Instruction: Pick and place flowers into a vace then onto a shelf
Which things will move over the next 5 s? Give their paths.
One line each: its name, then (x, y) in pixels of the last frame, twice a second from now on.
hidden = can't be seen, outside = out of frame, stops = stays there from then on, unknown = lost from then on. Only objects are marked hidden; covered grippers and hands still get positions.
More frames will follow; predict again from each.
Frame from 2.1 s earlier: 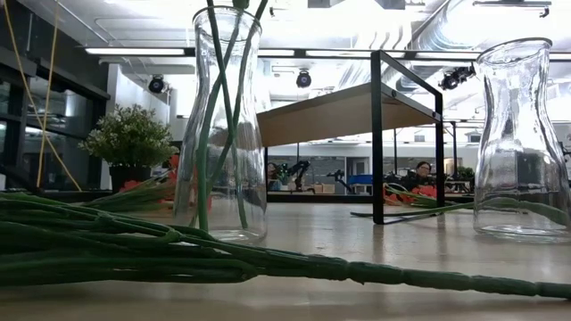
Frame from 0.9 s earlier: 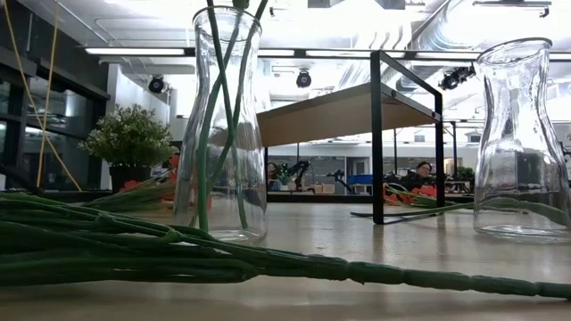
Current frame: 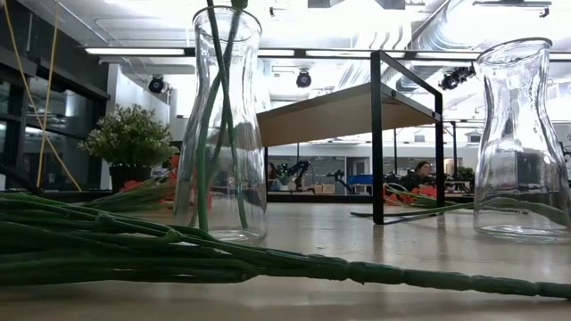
clear glass vase with green stems: (223, 127) (161, 130) stops
green-stemmed artificial flower: hidden (241, 11) hidden hidden (181, 3) (184, 12) (180, 26) (174, 42) (172, 65) (169, 90) (167, 107)

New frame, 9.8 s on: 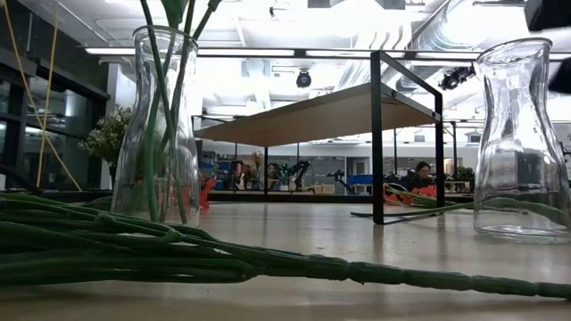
artificial flower with long curved stem: (486, 206) (486, 206) (486, 206) (486, 206) (485, 209) (483, 211) (483, 213) (489, 213) (501, 210) (508, 208) (509, 206)

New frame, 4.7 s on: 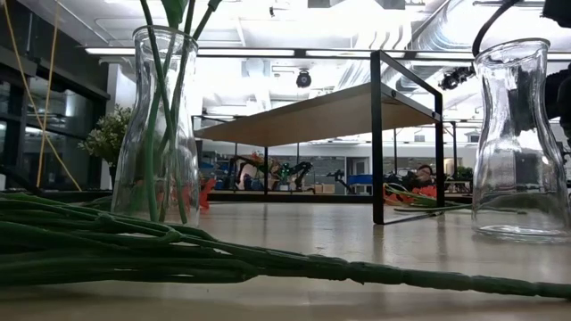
artificial flower with long curved stem: (509, 207) (509, 206) (509, 205) (508, 205) (507, 206) (508, 205) (509, 182) (509, 117) (513, 98) hidden hidden

